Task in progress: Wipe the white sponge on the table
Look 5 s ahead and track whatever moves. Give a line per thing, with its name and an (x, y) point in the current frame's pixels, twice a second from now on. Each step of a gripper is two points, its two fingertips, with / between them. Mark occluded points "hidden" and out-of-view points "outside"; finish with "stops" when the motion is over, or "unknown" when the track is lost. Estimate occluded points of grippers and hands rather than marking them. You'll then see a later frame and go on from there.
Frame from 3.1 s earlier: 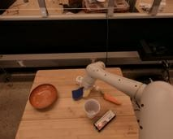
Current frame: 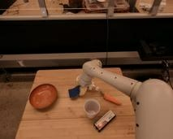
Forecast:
blue and white sponge: (75, 92) (71, 96) (66, 99) (68, 104) (75, 102) (76, 96) (72, 99) (68, 103) (69, 101) (71, 97) (74, 94)
robot's right gripper: (78, 90)/(78, 89) (73, 93)/(72, 92) (68, 97)/(67, 96) (70, 102)/(69, 102) (80, 100)/(79, 99) (79, 93)/(78, 92) (69, 94)/(68, 94) (68, 101)/(68, 100) (78, 101)/(77, 101) (83, 96)/(83, 95) (79, 90)/(78, 89)

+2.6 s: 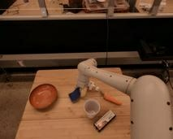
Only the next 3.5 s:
blue and white sponge: (75, 95) (71, 100) (67, 104) (69, 101) (72, 97) (74, 93) (70, 98) (66, 103)
robot's right gripper: (78, 92)/(77, 91) (68, 96)/(67, 95) (70, 101)/(69, 101) (80, 101)/(79, 100) (83, 94)/(83, 93) (77, 90)/(76, 89) (65, 96)/(65, 96) (69, 101)/(68, 100)

